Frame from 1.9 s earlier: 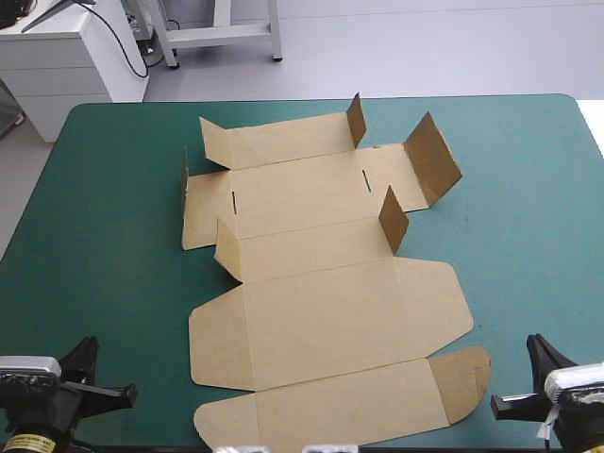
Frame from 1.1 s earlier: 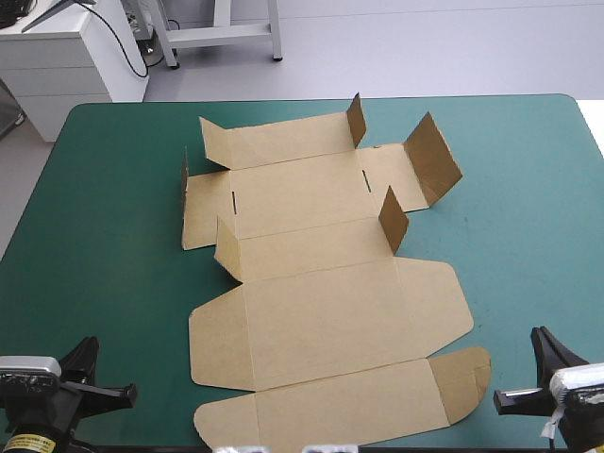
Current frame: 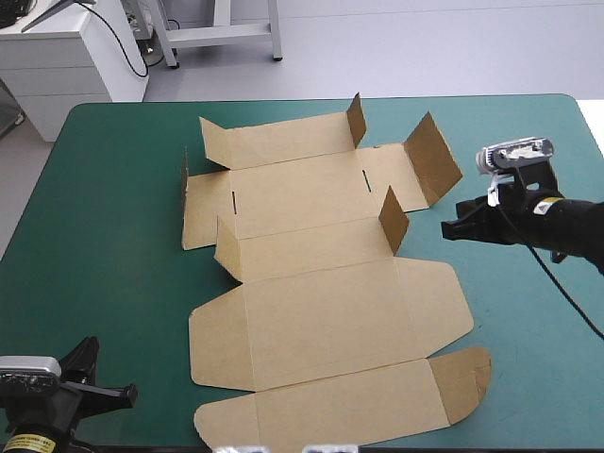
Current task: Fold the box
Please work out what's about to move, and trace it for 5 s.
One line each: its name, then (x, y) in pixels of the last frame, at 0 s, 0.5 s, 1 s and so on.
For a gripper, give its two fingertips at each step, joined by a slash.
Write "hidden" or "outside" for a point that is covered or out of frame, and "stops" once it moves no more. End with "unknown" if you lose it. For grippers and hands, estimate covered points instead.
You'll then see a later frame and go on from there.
brown cardboard box: (327, 277) (327, 277) (327, 277) (327, 277) (327, 277) (341, 272) (318, 283) (311, 291) (308, 295) stops
right gripper: (458, 208)/(462, 203) (411, 208)/(421, 200) (394, 208)/(408, 202) (381, 214)/(400, 207) (384, 225)/(393, 221) (380, 204)/(385, 199) (333, 199)/(334, 193) (321, 204)/(321, 198) (323, 203)/(326, 195) (335, 194)/(341, 177) (371, 158)/(384, 141)

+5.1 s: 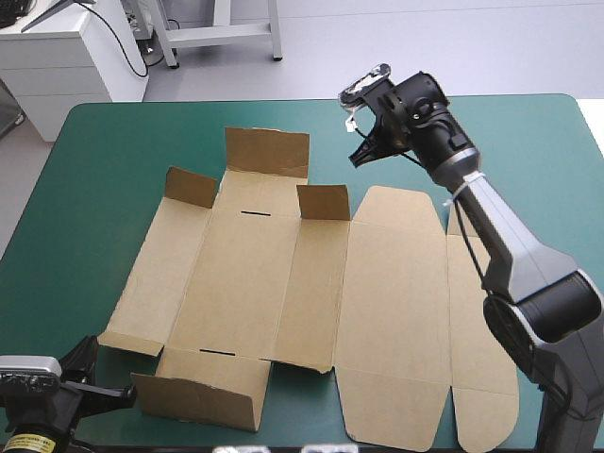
brown cardboard box: (309, 296) (309, 296) (309, 296) (309, 296) (309, 296) (309, 296) (309, 296) (310, 296) (318, 296) (327, 297) (305, 289)
left gripper: (88, 337)/(95, 337) (83, 341)/(91, 341) (89, 334)/(96, 333) (96, 328)/(101, 325) (104, 319)/(108, 315) (116, 305)/(121, 300) (129, 291)/(134, 286) (160, 299)/(179, 289) (168, 290)/(177, 285) (185, 261)/(191, 257) (229, 208)/(232, 210)
right gripper: (377, 151)/(393, 135) (421, 174)/(447, 158) (441, 222)/(473, 209) (461, 270)/(499, 261) (476, 309)/(518, 302) (475, 316)/(516, 308) (474, 323)/(515, 314) stops

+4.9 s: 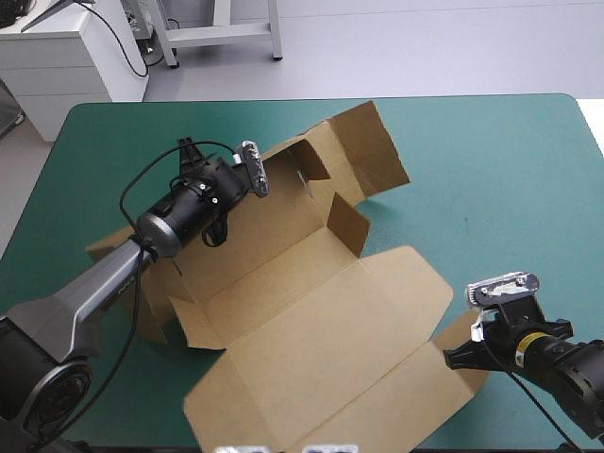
brown cardboard box: (304, 288) (313, 295) (320, 310) (322, 315) (322, 315) (322, 316) (321, 317) (315, 319) stops
left gripper: (225, 211)/(227, 213) (258, 185)/(259, 191) (263, 195)/(263, 202) (263, 200)/(263, 207) (262, 200)/(262, 208) (265, 200)/(265, 208) (269, 200)/(269, 208) stops
right gripper: (474, 327)/(514, 318) (474, 327)/(514, 318) (470, 312)/(511, 306) (468, 247)/(511, 240) (460, 176)/(501, 169) (446, 142)/(483, 136) (427, 185)/(461, 181) (424, 244)/(448, 237) (416, 259)/(427, 249) (392, 269)/(418, 248) (389, 255)/(418, 240)

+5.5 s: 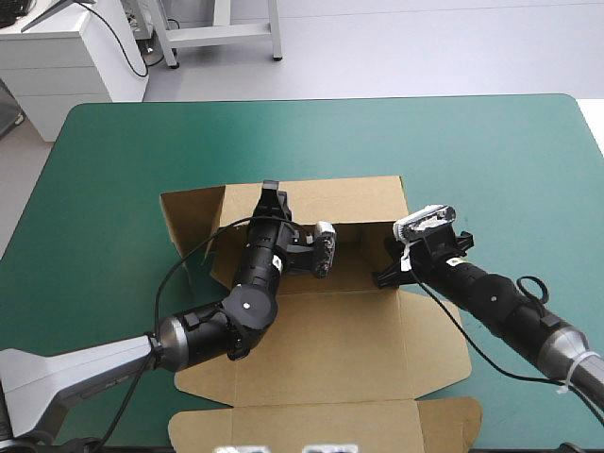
brown cardboard box: (315, 319) (319, 316) (324, 312) (325, 301) (325, 291) (325, 288) (325, 288) (327, 291) (330, 282) (341, 305) (341, 319)
left gripper: (271, 200)/(271, 208) (275, 202)/(275, 214) (287, 206)/(287, 232) (293, 221)/(293, 249) (275, 222)/(276, 247) (268, 228)/(268, 234) (189, 201)/(191, 203) (110, 208)/(113, 206) (73, 211)/(75, 208) stops
right gripper: (386, 242)/(417, 232) (399, 233)/(408, 229) (396, 223)/(405, 219) (389, 208)/(398, 204) (386, 192)/(394, 188) (385, 187)/(394, 183) (387, 188)/(396, 185) (393, 191)/(401, 187) (411, 185)/(419, 183) (416, 215)/(424, 214) (422, 242)/(431, 240)

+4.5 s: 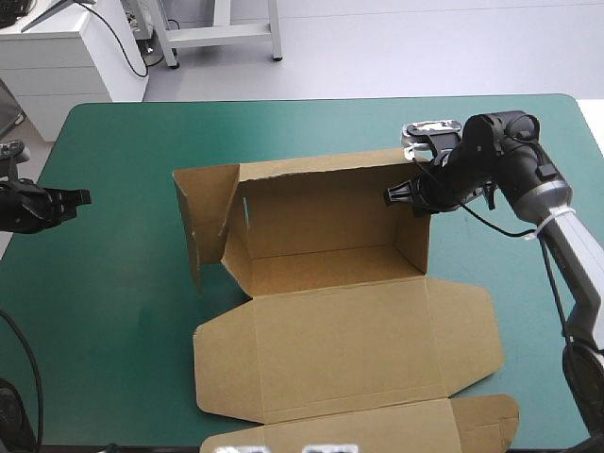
brown cardboard box: (341, 304) (341, 319) (344, 314) (344, 312) (344, 311) (344, 311) (344, 311) (351, 306) (351, 255) (334, 257) (362, 256)
left gripper: (73, 210)/(75, 207) (74, 210)/(76, 206) (73, 210)/(76, 207) (74, 212)/(77, 208) (75, 212)/(78, 209) (77, 211)/(80, 207) (77, 210)/(80, 207) (78, 210)/(81, 206) (94, 200)/(97, 195) (172, 205)/(173, 200) (231, 194)/(232, 189)
right gripper: (415, 213)/(424, 211) (423, 243)/(431, 241) (414, 219)/(422, 218) (403, 220)/(425, 218) (394, 219)/(433, 218) (391, 233)/(432, 232) (406, 240)/(420, 237) (407, 227)/(417, 225) (449, 179)/(458, 177) (436, 178)/(446, 176) (452, 176)/(462, 175)

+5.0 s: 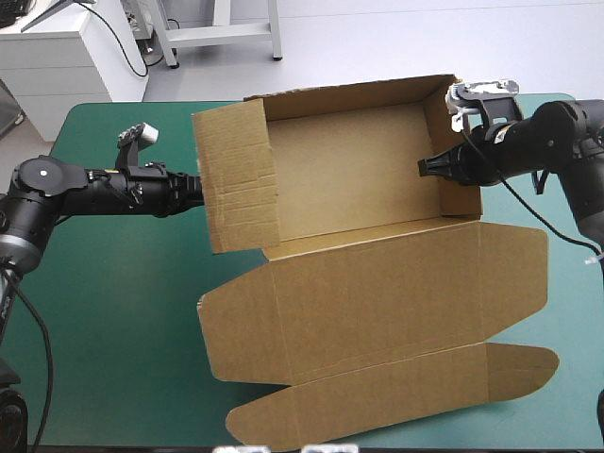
brown cardboard box: (361, 256) (366, 255) (371, 254) (373, 251) (373, 246) (372, 248) (385, 248) (375, 261) (351, 285) (346, 306) (346, 307)
left gripper: (230, 194)/(231, 189) (242, 193)/(243, 187) (254, 192)/(255, 185) (265, 188)/(266, 181) (275, 182)/(275, 175) (277, 179)/(277, 171) (282, 176)/(284, 168) (272, 181)/(278, 176) (256, 197)/(265, 195) (252, 220)/(264, 221) (250, 211)/(269, 212)
right gripper: (452, 176)/(462, 175) (453, 176)/(462, 175) (454, 176)/(463, 175) (451, 169)/(461, 167) (447, 157)/(457, 155) (434, 151)/(444, 148) (440, 148)/(449, 145) (435, 165)/(445, 163) (419, 197)/(428, 196) (410, 226)/(420, 224) (406, 216)/(427, 214)

